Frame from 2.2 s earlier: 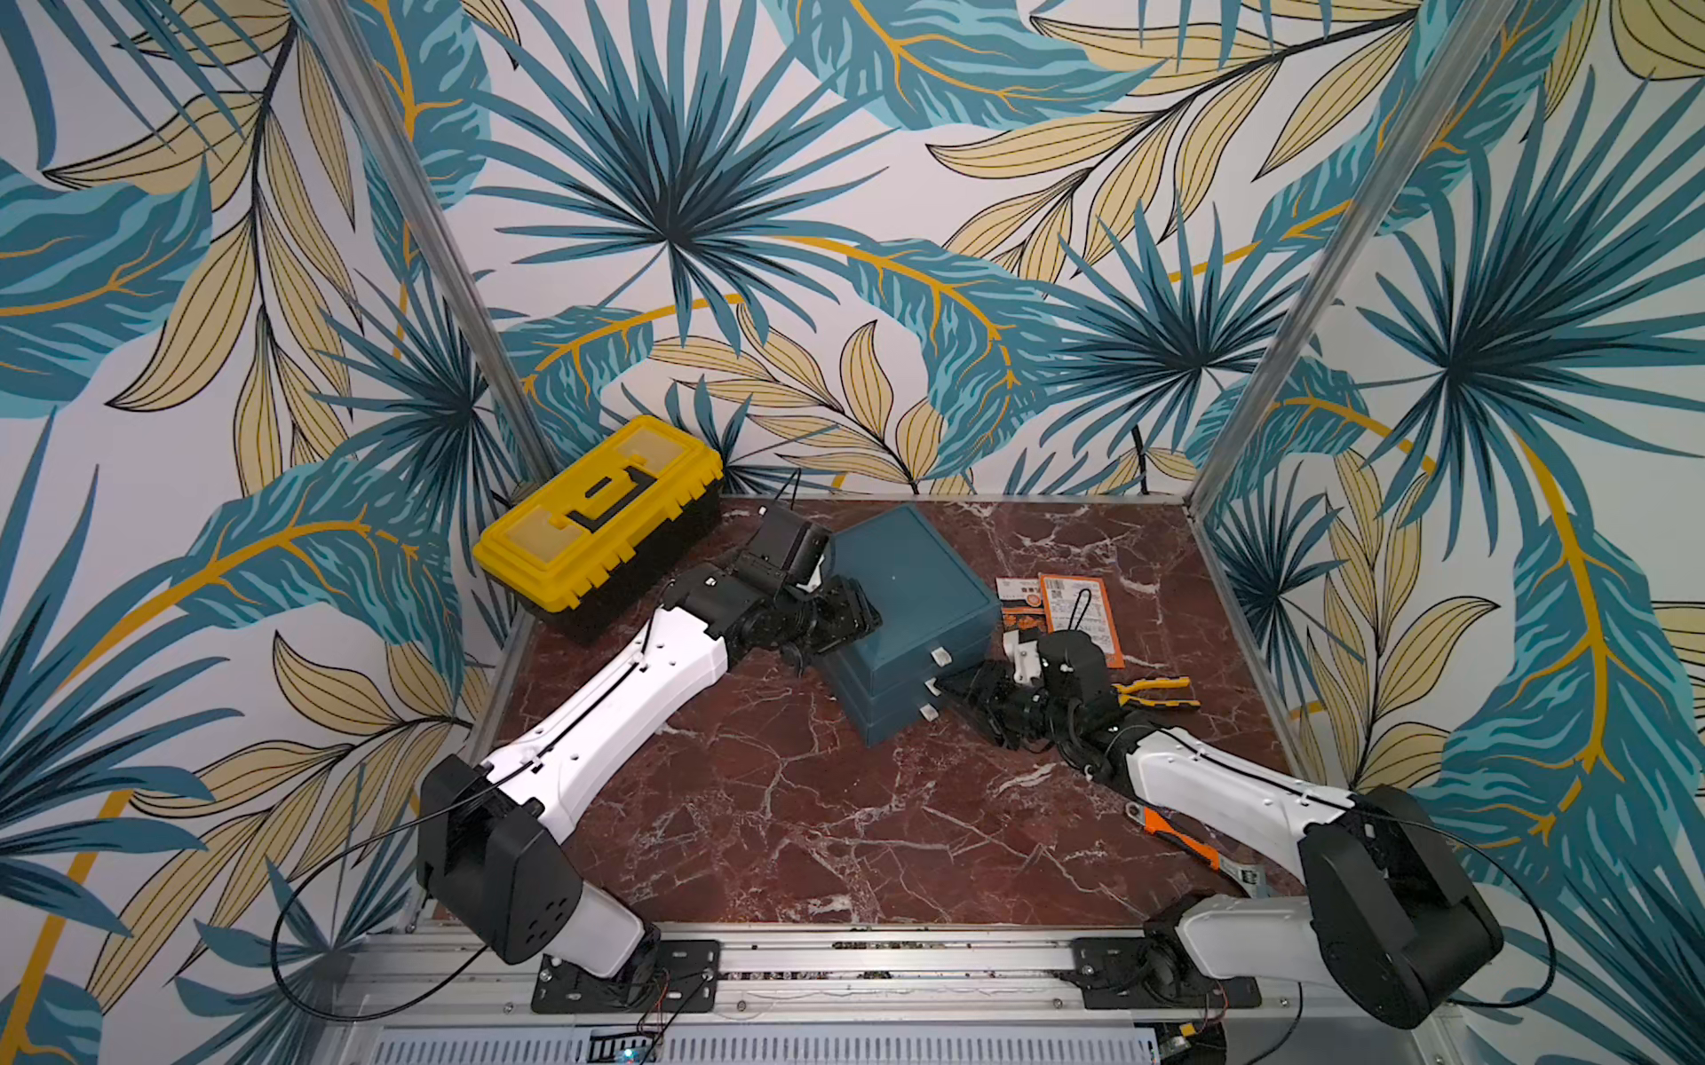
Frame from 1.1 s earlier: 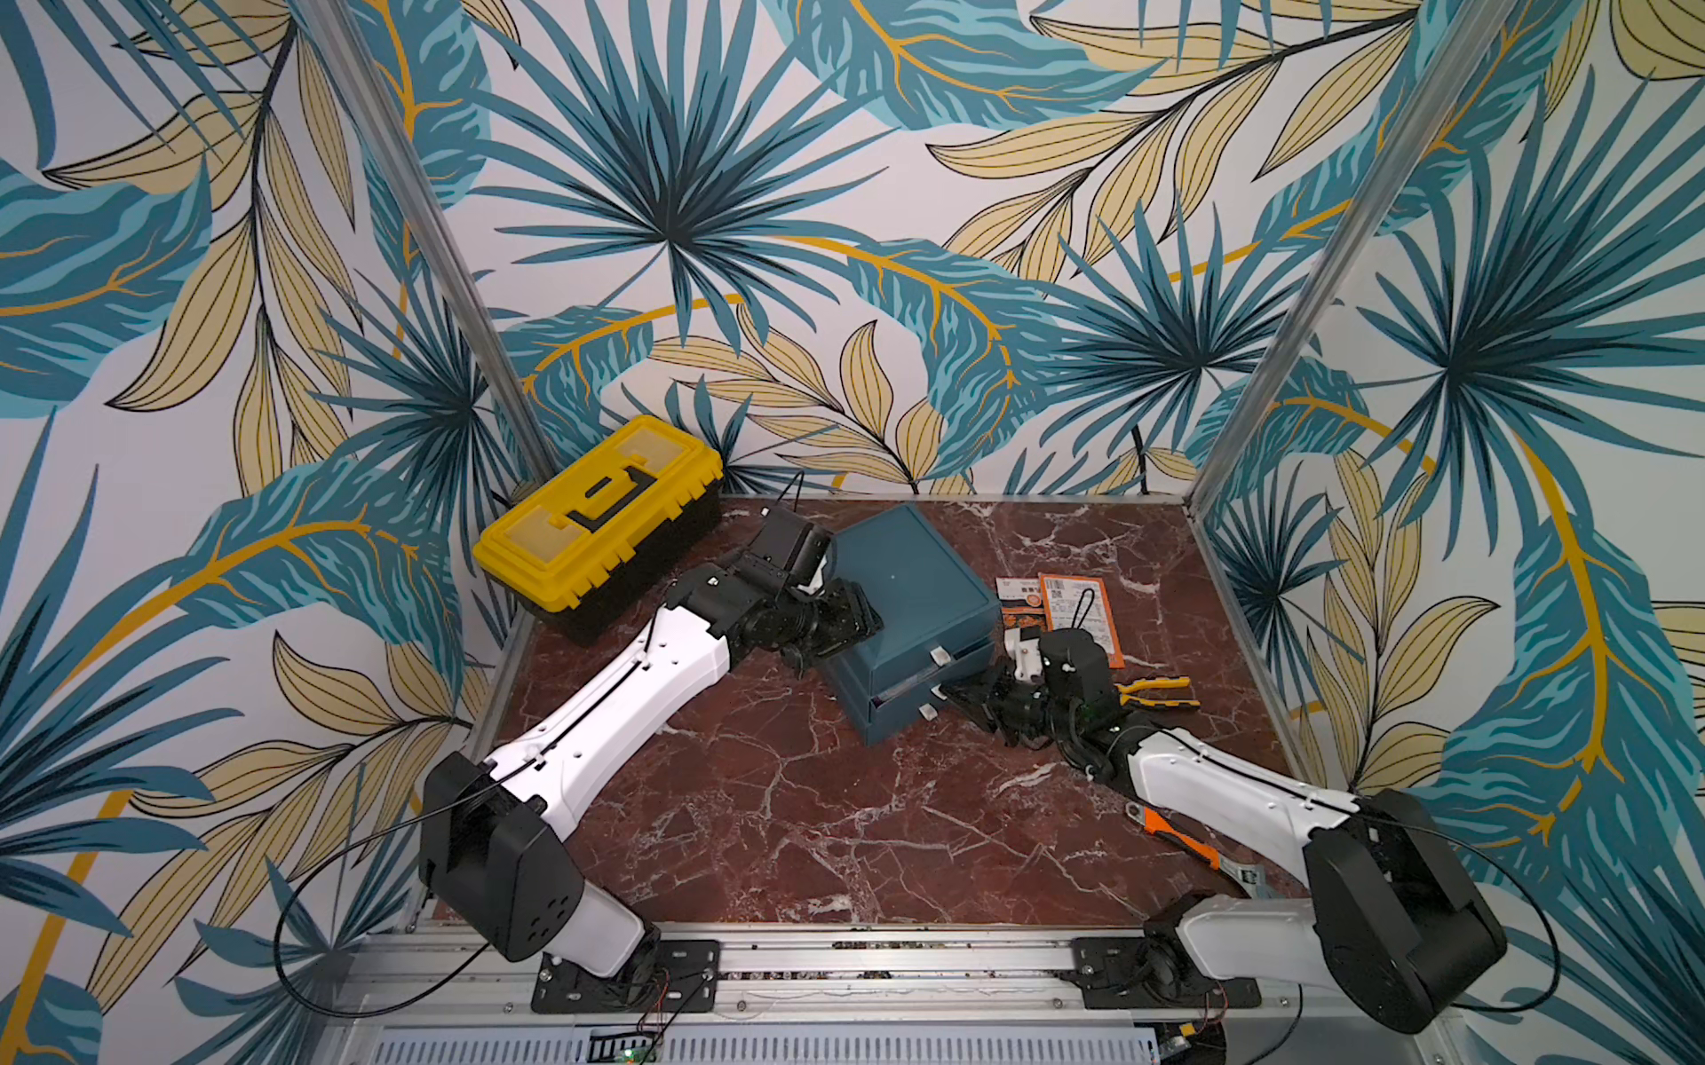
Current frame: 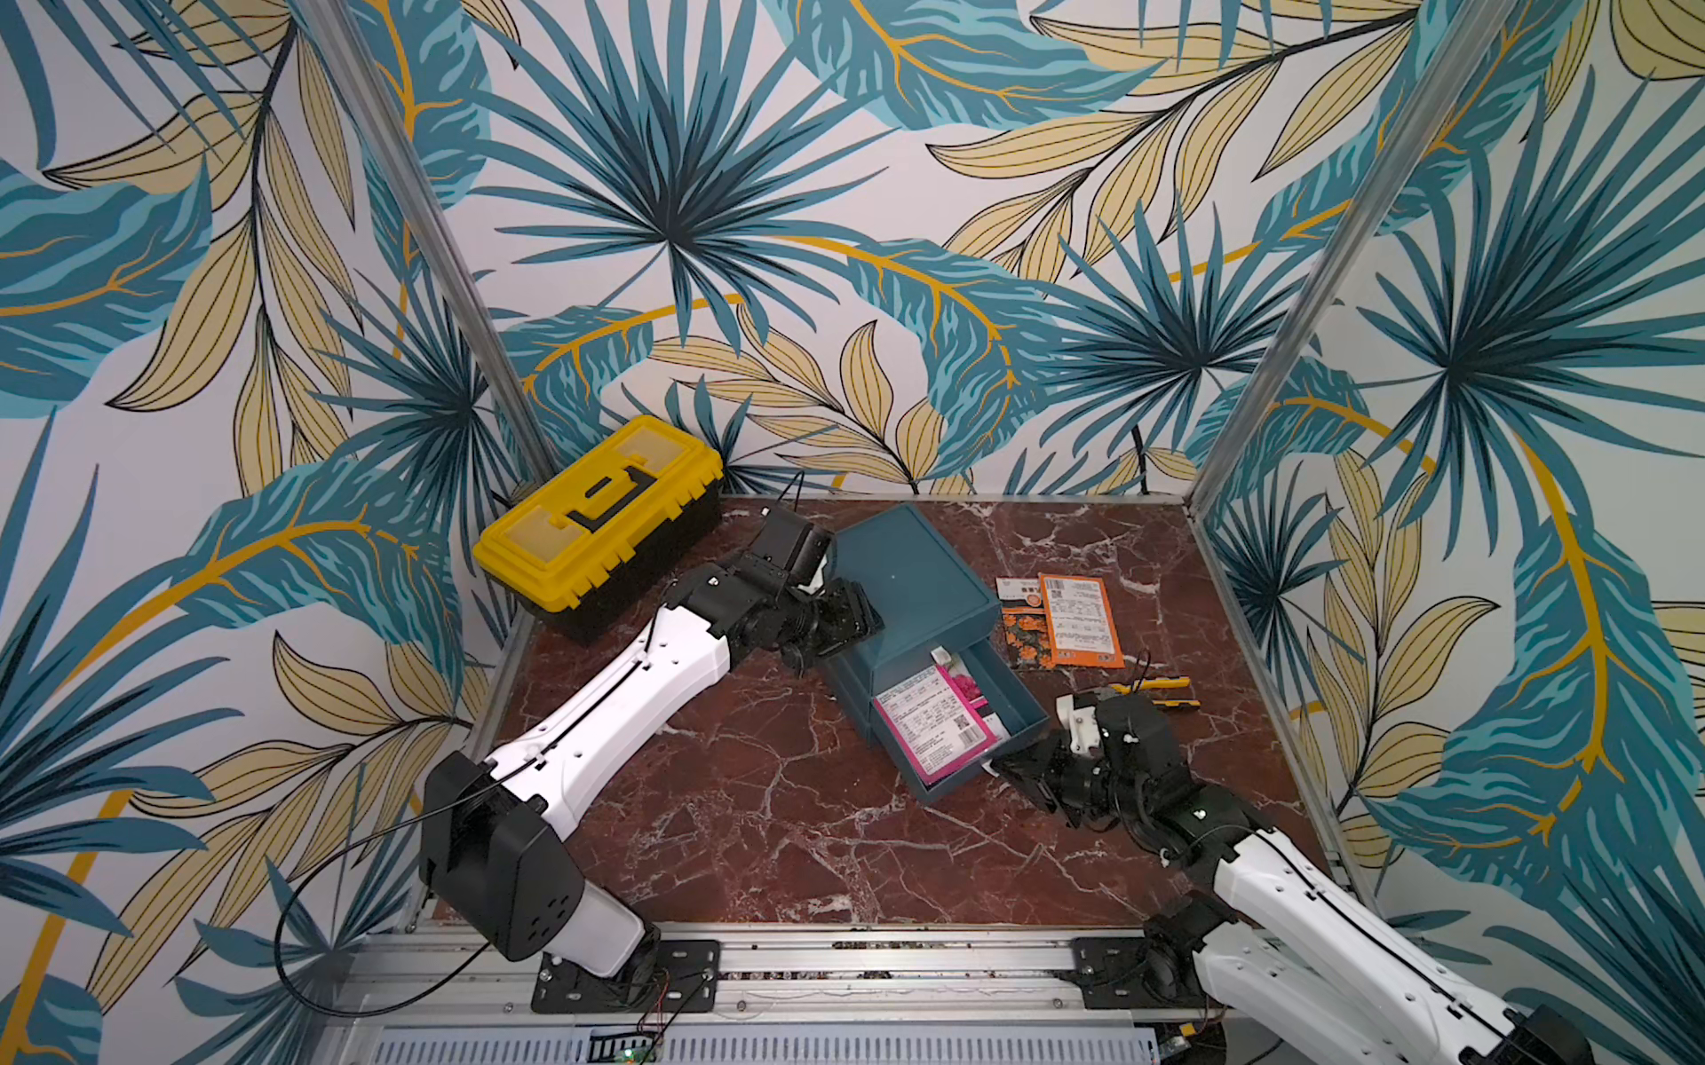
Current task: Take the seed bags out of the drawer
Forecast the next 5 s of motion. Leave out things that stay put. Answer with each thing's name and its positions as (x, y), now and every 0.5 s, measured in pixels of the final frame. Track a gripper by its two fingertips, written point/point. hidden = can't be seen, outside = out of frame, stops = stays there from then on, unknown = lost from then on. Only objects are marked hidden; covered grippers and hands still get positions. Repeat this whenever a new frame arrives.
robot's right gripper: (994, 763)/(994, 765) (996, 768)/(997, 770) (995, 773)/(1012, 793) (1036, 757)/(1065, 774) (998, 697)/(1023, 702) (970, 694)/(994, 696) (957, 698)/(986, 699) (952, 687)/(987, 689) (948, 681)/(986, 683) (949, 686)/(980, 688) (946, 693)/(958, 694)

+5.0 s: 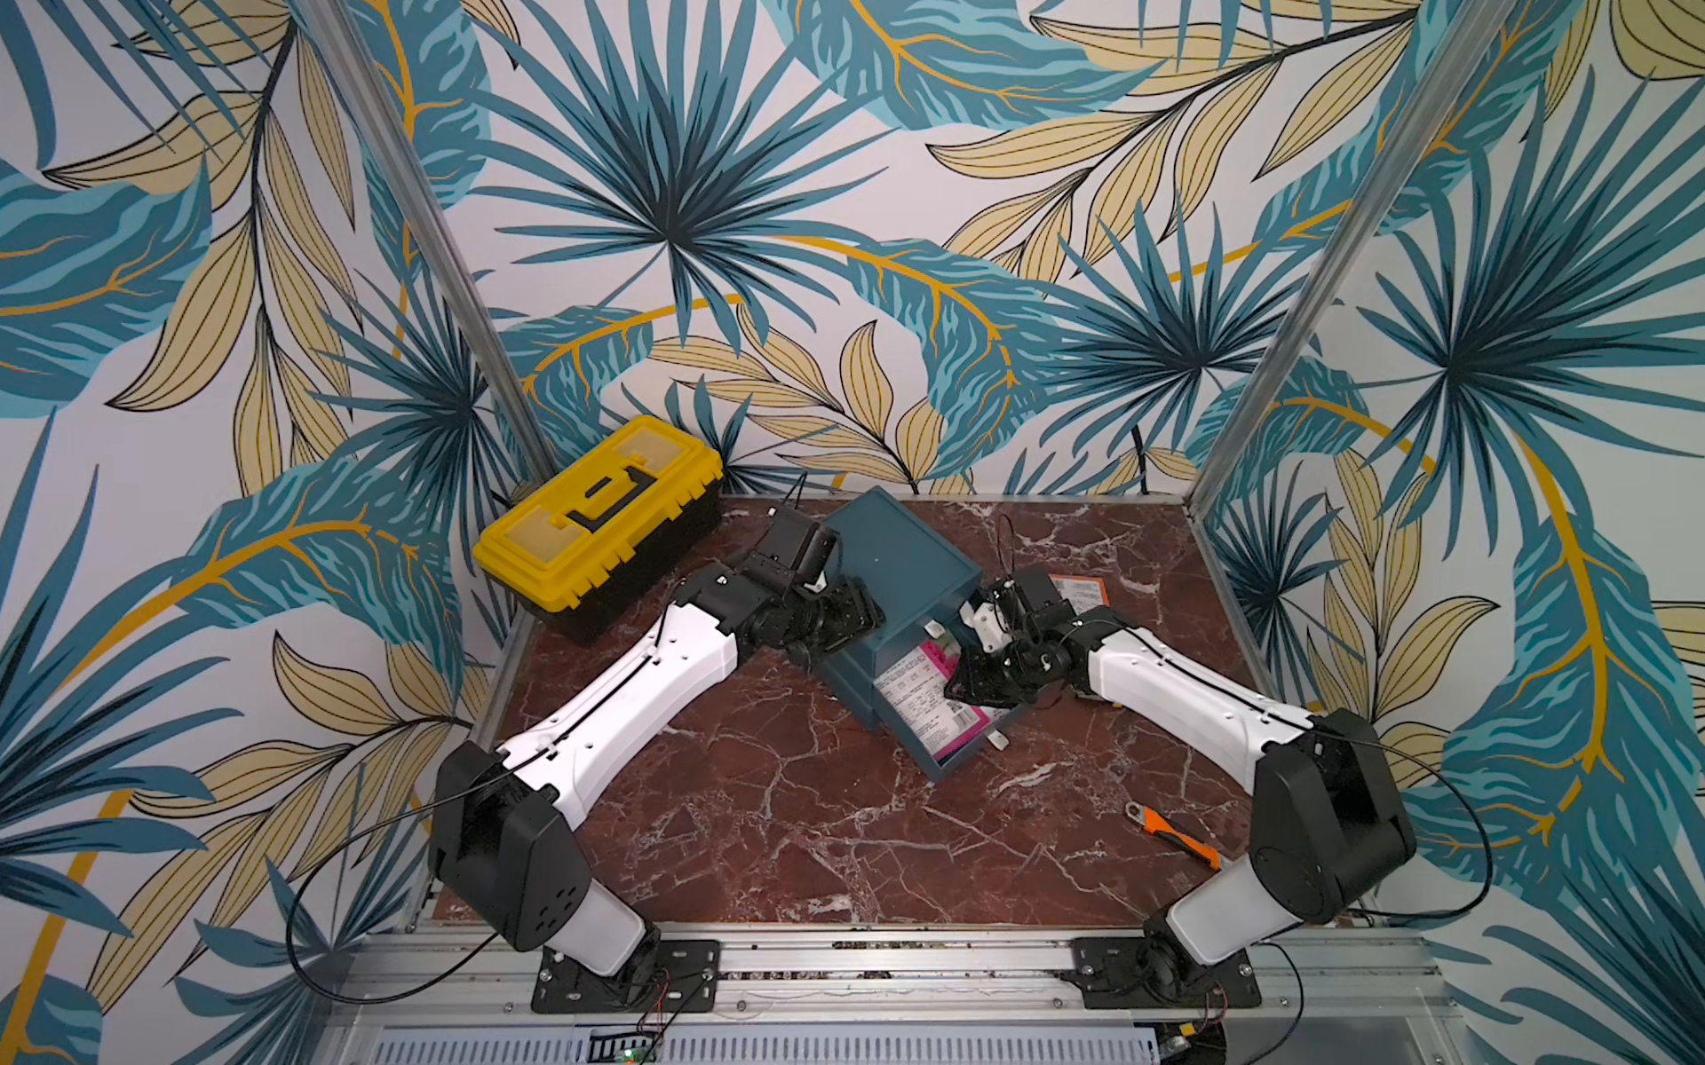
robot's right gripper: (946, 693)/(958, 694) (951, 676)/(974, 680) (1002, 648)/(1033, 658) (1020, 682)/(1053, 699) (1019, 697)/(1046, 712) (1015, 688)/(1027, 694) (1022, 687)/(1026, 689) (1030, 689)/(1033, 691) (1031, 699)/(1039, 704) (1022, 695)/(1049, 708) (994, 675)/(1026, 682)

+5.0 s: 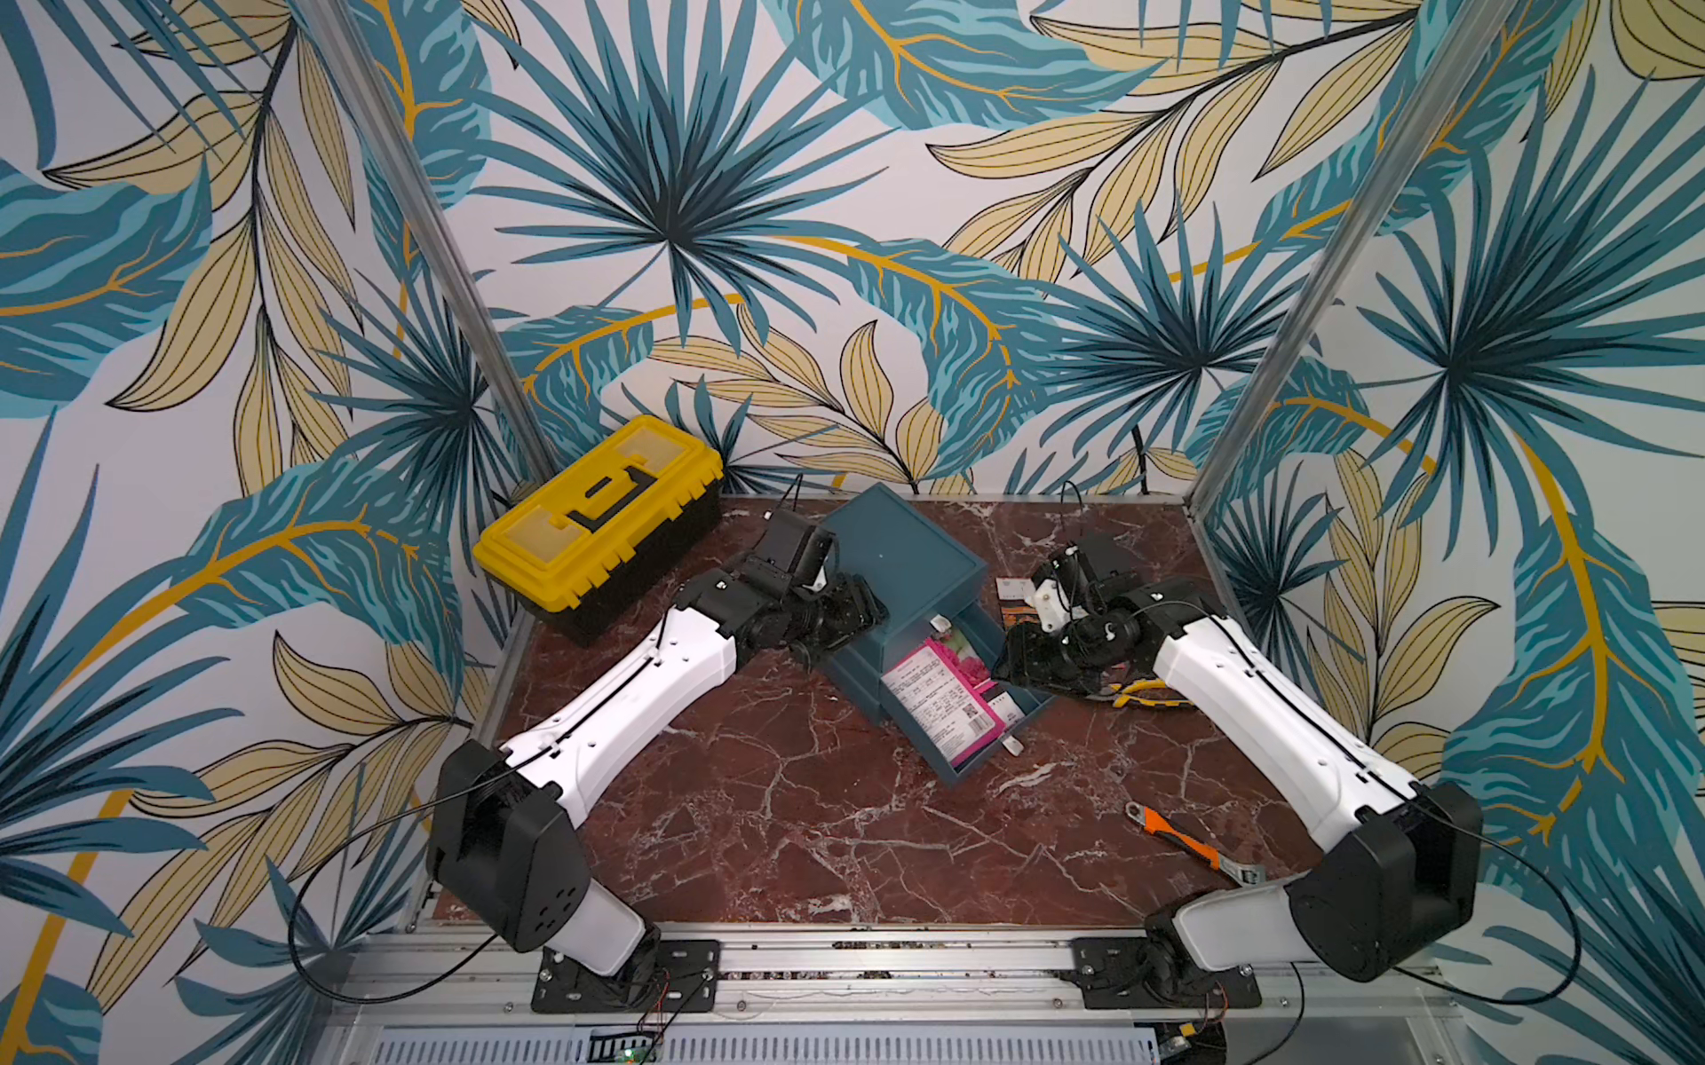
robot's right gripper: (994, 675)/(1026, 682) (950, 669)/(978, 673) (949, 678)/(976, 680) (947, 673)/(974, 675) (941, 683)/(961, 685) (938, 694)/(946, 695) (948, 693)/(949, 693) (981, 670)/(983, 670) stops

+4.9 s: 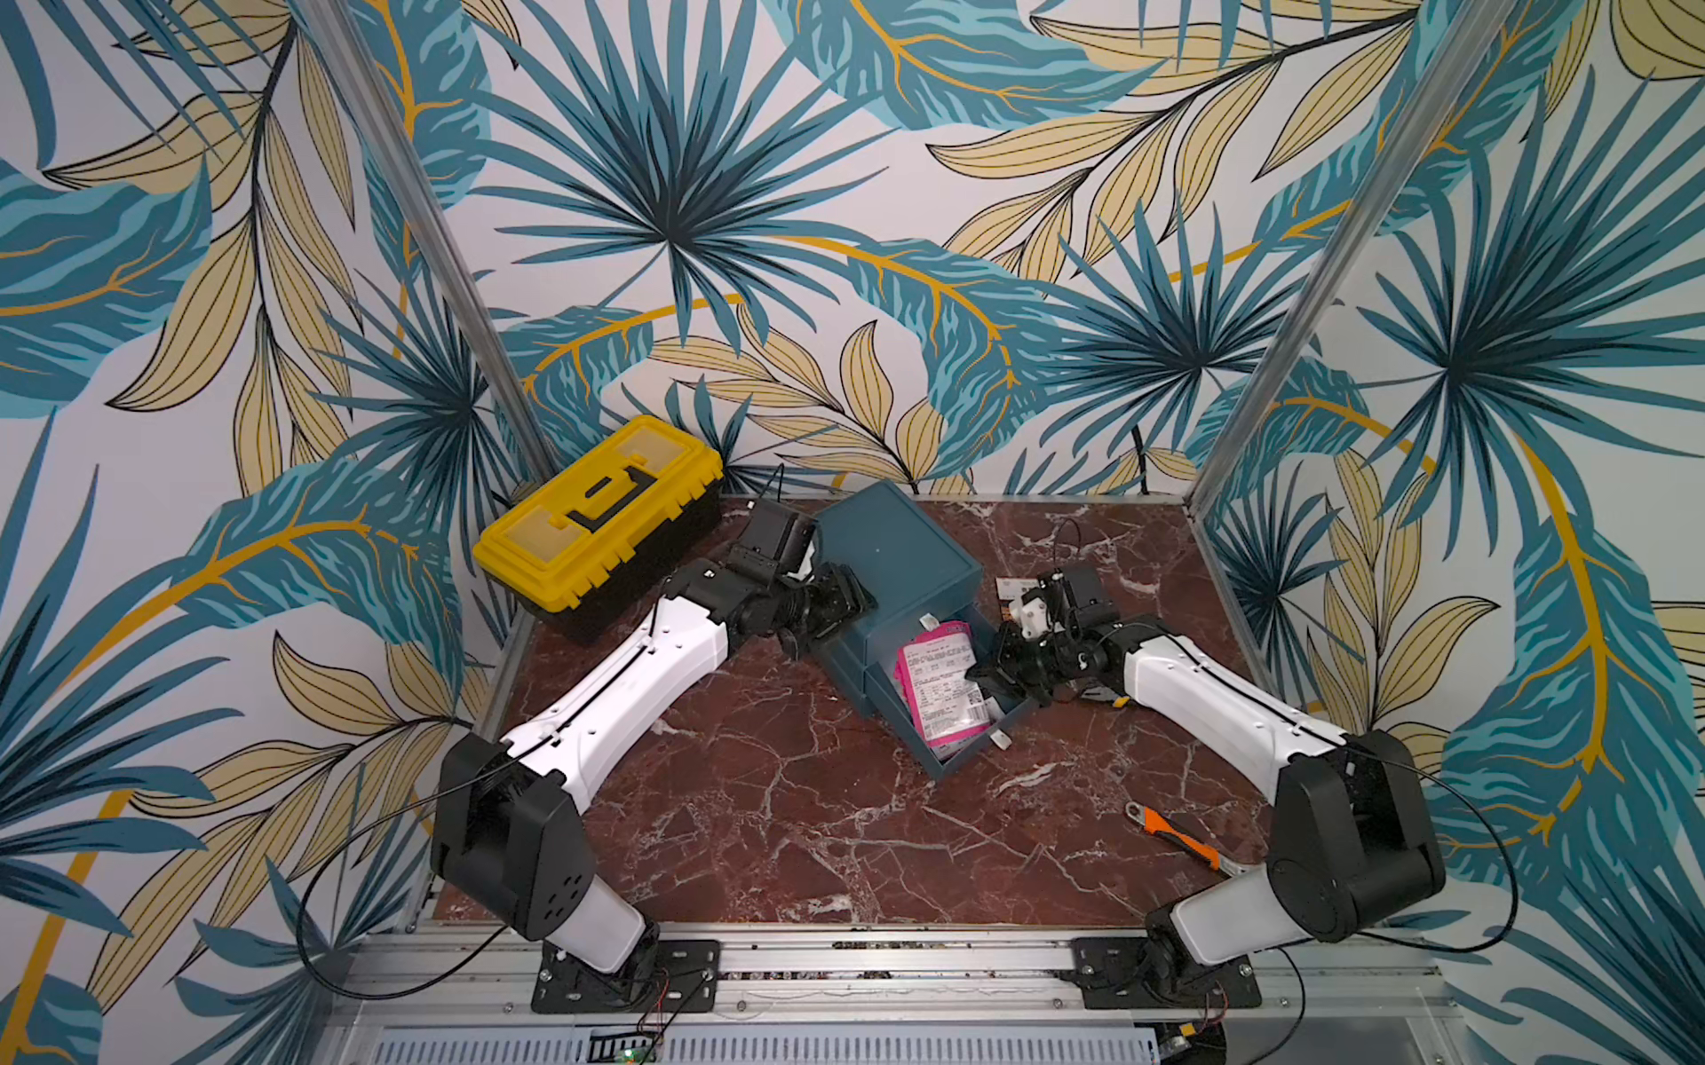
pink seed bag with white label: (943, 684) (948, 684) (942, 680) (938, 673) (934, 669) (941, 668) (957, 683) (1007, 698) (1079, 708) (1082, 762) (1041, 774)
robot's right gripper: (968, 675)/(969, 676) (973, 676)/(974, 677) (961, 667)/(966, 672) (957, 657)/(959, 659) (951, 651)/(952, 653) (959, 657)/(960, 658) (977, 660)/(978, 661) (1005, 682)/(1006, 683) (1095, 687)/(1096, 688) (1112, 754)/(1114, 755) (1073, 764)/(1080, 769)

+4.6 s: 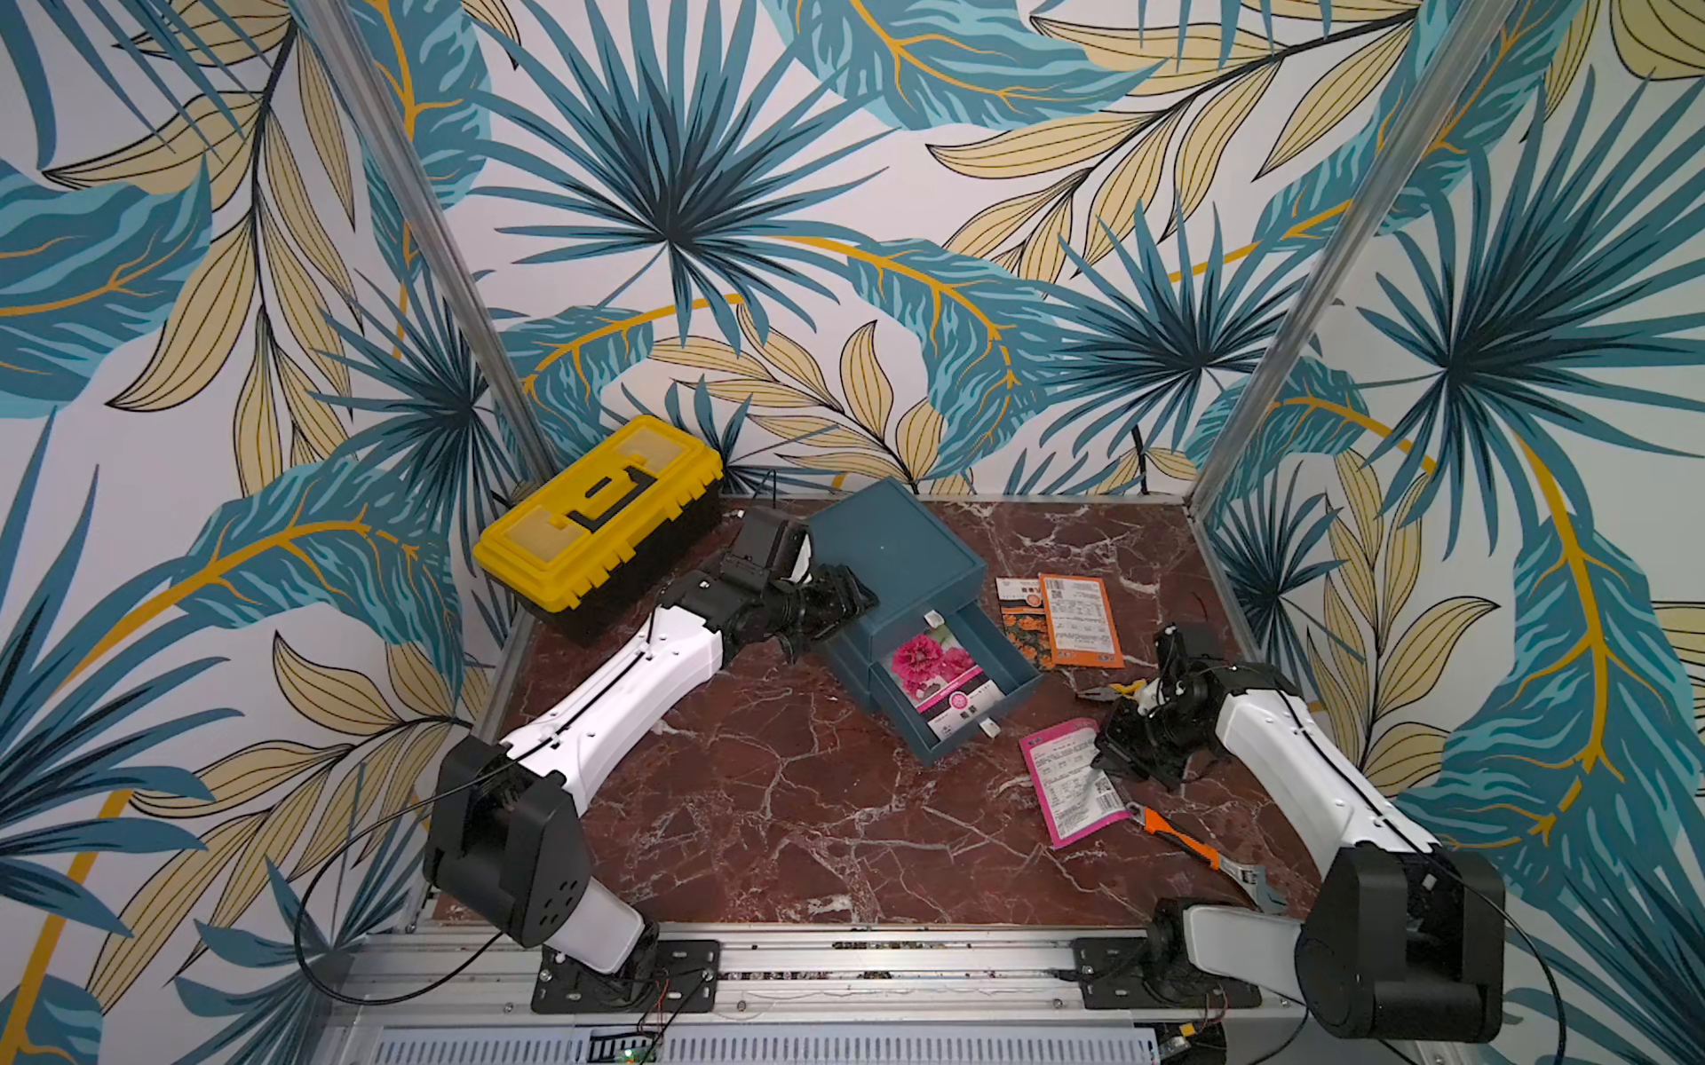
pink seed bag with white label: (1076, 780) (1028, 772) stops
robot's right gripper: (1095, 765)/(1097, 766) (1071, 760)/(1092, 777) (1077, 664)/(1115, 687) (978, 644)/(1010, 653) (955, 645)/(988, 648) (947, 643)/(978, 646) (942, 643)/(975, 646) (942, 643)/(980, 646) (943, 642)/(985, 643) (941, 642)/(973, 644) (937, 654)/(959, 656)

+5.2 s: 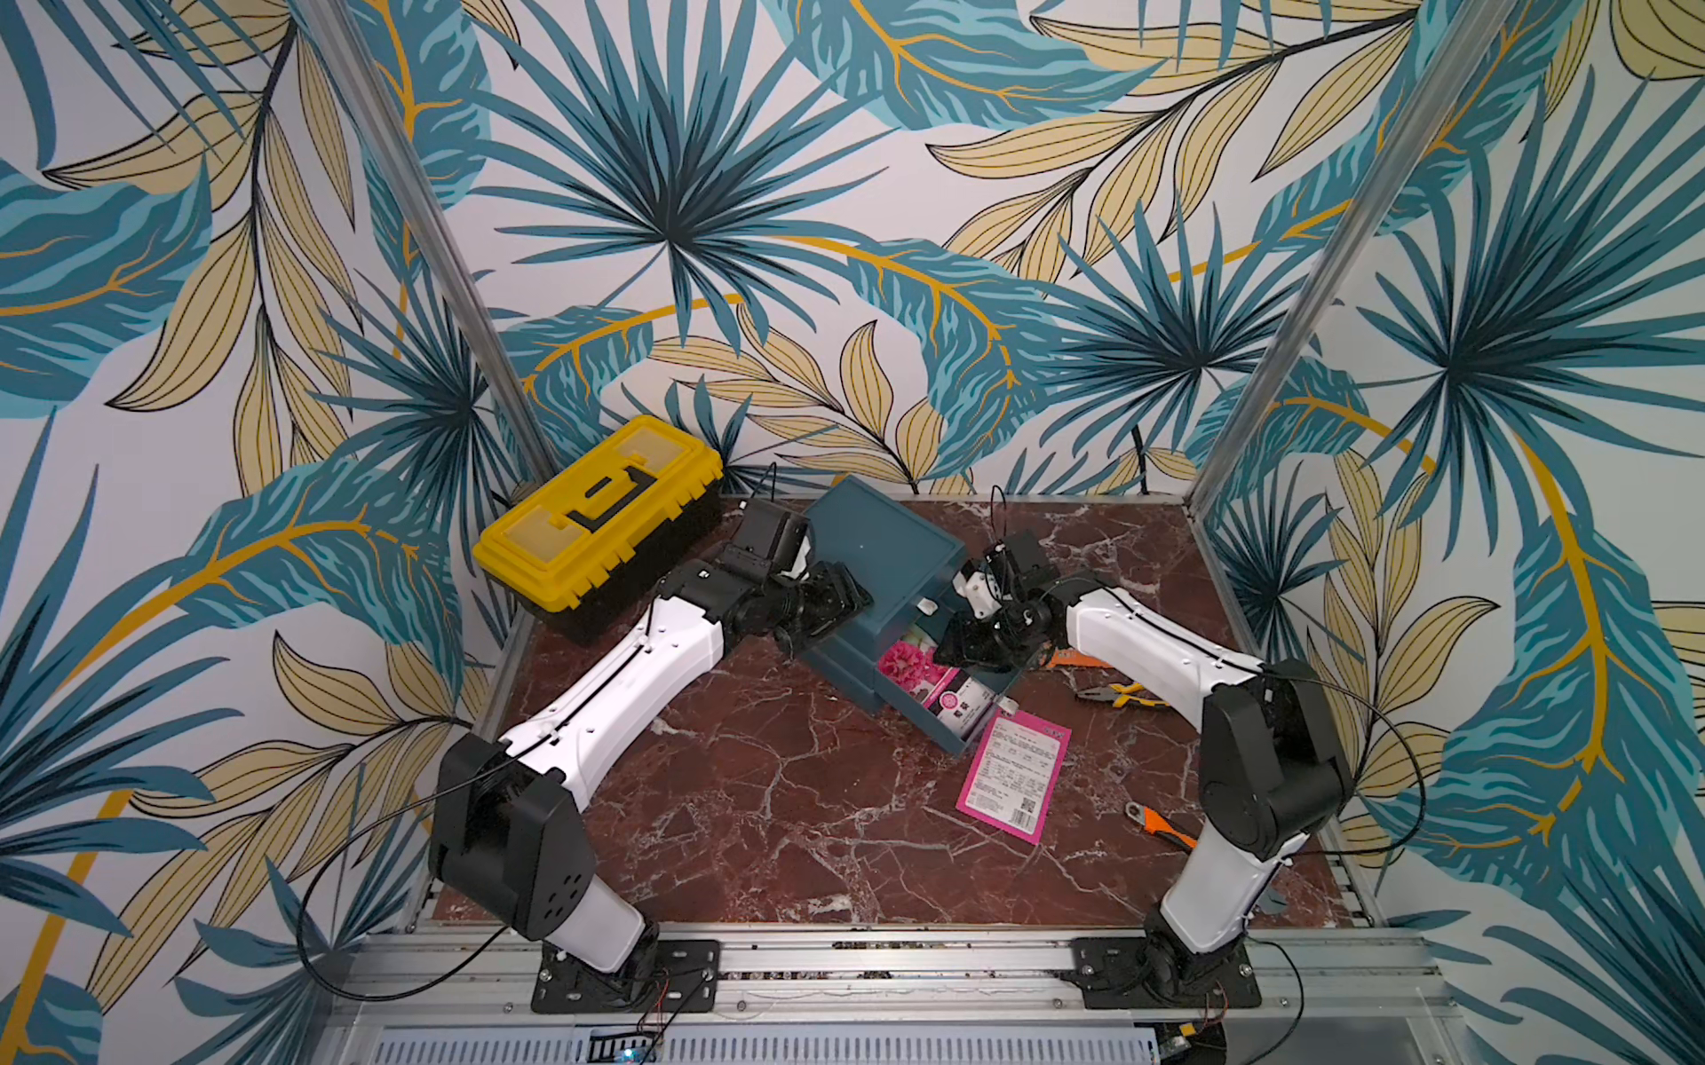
seed bag with pink flower picture: (932, 679) (927, 684) (935, 676) (935, 660) (946, 668) (996, 676) (1064, 718) (1069, 771) (1045, 772) stops
robot's right gripper: (935, 660)/(955, 662) (946, 670)/(946, 670) (957, 652)/(958, 653) (956, 634)/(957, 634) (972, 650)/(973, 650) (1010, 661)/(1010, 661) (1125, 709)/(1126, 709) (1102, 780)/(1103, 781) (1080, 774)/(1101, 795) (1065, 735)/(1069, 741) (1007, 678)/(1008, 680)

